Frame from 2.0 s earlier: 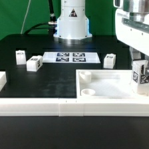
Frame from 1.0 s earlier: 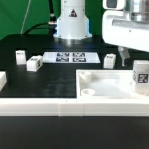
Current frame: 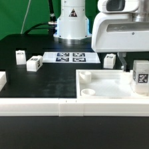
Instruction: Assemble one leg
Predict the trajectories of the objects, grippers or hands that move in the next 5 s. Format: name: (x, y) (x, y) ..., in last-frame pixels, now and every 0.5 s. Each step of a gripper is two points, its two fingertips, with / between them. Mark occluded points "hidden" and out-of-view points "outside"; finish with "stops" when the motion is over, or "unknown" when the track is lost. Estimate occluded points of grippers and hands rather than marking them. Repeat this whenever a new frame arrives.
gripper: (130, 71)/outside (132, 71)/(147, 72) (133, 70)/(145, 74) (134, 70)/(140, 74) (134, 69)/(141, 76) (129, 68)/outside (127, 70)/outside (126, 72)/outside (134, 72)/(148, 72) (133, 72)/(147, 73) (135, 71)/(146, 74)

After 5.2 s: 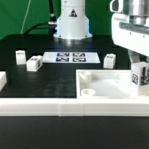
gripper: (138, 71)/(146, 75) (140, 71)/(143, 75) (138, 69)/(146, 78) (131, 70)/outside (126, 72)/outside (124, 73)/outside (133, 73)/(147, 74) (133, 73)/(146, 75) (136, 72)/(142, 76) (140, 72)/(139, 76) (141, 72)/(139, 76)

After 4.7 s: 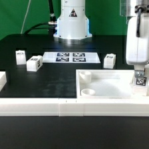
white table leg with tags: (141, 79) (141, 79) (141, 79) (141, 79) (141, 79) (141, 79) (140, 79) (140, 79) (140, 79) (140, 79) (138, 79)
gripper: (141, 72)/(140, 76) (141, 72)/(140, 76) (142, 70)/(139, 79) (133, 70)/(143, 78) (128, 70)/outside (125, 72)/outside (133, 73)/(147, 75) (132, 73)/(145, 75) (135, 72)/(141, 76) (140, 72)/(139, 76) (137, 71)/(136, 75)

